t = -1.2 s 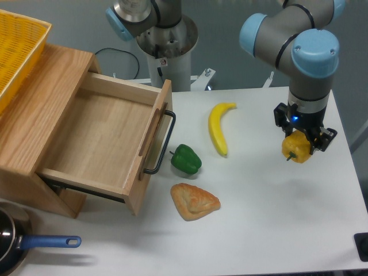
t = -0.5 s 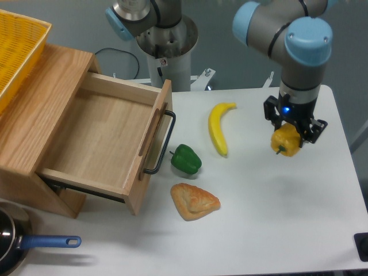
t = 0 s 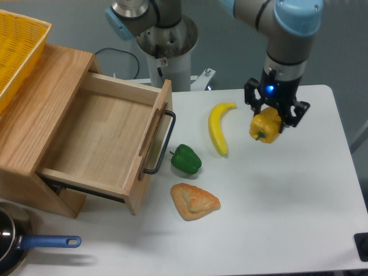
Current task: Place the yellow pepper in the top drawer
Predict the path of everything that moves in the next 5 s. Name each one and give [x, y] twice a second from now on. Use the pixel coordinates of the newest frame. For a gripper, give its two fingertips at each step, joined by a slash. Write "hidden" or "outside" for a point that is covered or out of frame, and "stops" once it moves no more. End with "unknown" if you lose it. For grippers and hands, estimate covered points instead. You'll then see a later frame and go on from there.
yellow bell pepper: [266, 125] [231, 118] [195, 112] [163, 112] [132, 115] [113, 120] [104, 126] [101, 130] [99, 133] stops
gripper: [277, 126]/[271, 123] [250, 112]/[243, 109] [206, 114]/[199, 112] [155, 120]/[148, 116] [130, 121]/[123, 117] [124, 127]/[117, 123] [113, 135]/[107, 130] [110, 136]/[104, 132] [110, 140]/[104, 135] [111, 141]/[103, 135] [116, 144]/[99, 132]

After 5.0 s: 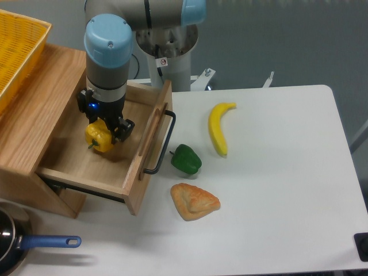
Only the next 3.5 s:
gripper: [116, 144]/[99, 132] [120, 146]/[97, 130] [121, 146]/[94, 127] [130, 142]/[101, 124] [154, 138]/[118, 121] [200, 139]/[161, 125] [251, 141]/[216, 126] [278, 141]/[250, 121]

